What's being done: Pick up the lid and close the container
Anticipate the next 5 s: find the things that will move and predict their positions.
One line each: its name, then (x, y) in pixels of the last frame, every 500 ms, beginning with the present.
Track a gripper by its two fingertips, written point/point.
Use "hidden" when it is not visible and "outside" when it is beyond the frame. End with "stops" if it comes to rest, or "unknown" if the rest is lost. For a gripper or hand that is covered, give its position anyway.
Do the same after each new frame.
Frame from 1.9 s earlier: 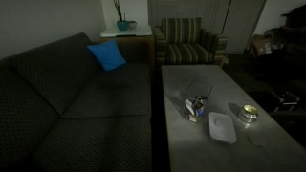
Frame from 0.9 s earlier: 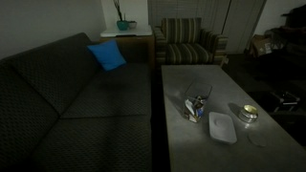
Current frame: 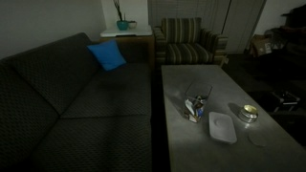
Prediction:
gripper: outside outside outside outside outside/(303, 21) (304, 23)/(288, 25) (268, 46)/(252, 54) (245, 67)/(230, 75) (240, 82)/(231, 91) (239, 82)/(229, 92) (236, 89)/(228, 99)

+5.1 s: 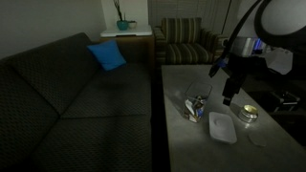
gripper: (234, 93)/(227, 104) (228, 104)/(222, 115) (227, 112)/(222, 123) (226, 114)/(221, 125) (224, 119)/(221, 131) (223, 116)/(220, 128) (221, 116)/(218, 128) (220, 103)/(216, 114) (240, 101)/(238, 113) (240, 110)/(240, 123) (236, 121)/(236, 134)

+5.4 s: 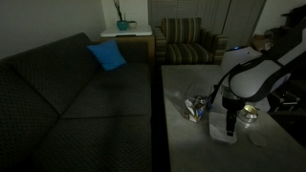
gripper: (231, 122)/(231, 135) (226, 119)/(224, 131) (223, 119)/(220, 130) (223, 119)/(218, 129) (222, 118)/(217, 128) (220, 116)/(214, 125) (223, 118)/(217, 128) (225, 122)/(219, 132) (225, 122)/(217, 131) (225, 122)/(217, 130) (224, 122)/(219, 127)

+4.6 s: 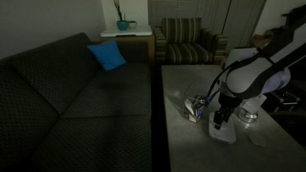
white rectangular lid: (222, 128) (222, 126) (222, 121) (223, 115) (223, 108) (227, 103) (229, 97) (217, 89) (204, 79) (196, 81) (195, 85)
gripper: (225, 122)/(218, 129) (224, 122)/(219, 127) (227, 120)/(222, 125) (228, 114)/(223, 119) (226, 103)/(221, 109) (230, 97)/(224, 103) (231, 91)/(226, 96) (220, 81)/(214, 86) (208, 74)/(202, 78) (199, 76)/(192, 78) (199, 82)/(192, 84)

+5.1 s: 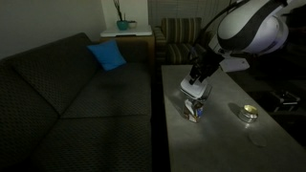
white rectangular lid: (195, 86) (197, 85) (199, 88) (200, 89) (202, 91) (203, 94) stops
gripper: (199, 82)/(192, 84) (201, 81)/(194, 82) (202, 85)/(195, 86) (203, 84)/(196, 86) (205, 85)/(198, 87) (208, 89)/(201, 92) (209, 89)/(200, 94) (211, 87)/(200, 93) (211, 86)/(202, 91) (213, 84)/(203, 90) (208, 88)/(205, 90)

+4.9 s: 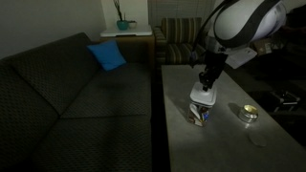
gripper: (209, 88)/(205, 90) (206, 89)/(206, 89) (205, 93)/(205, 93) (204, 93)/(204, 93) (204, 94)/(204, 94) (204, 94)/(204, 94) (205, 94)/(204, 94) (205, 94)/(204, 94) (206, 93)/(206, 93) (208, 92)/(207, 93) (207, 91)/(207, 91)

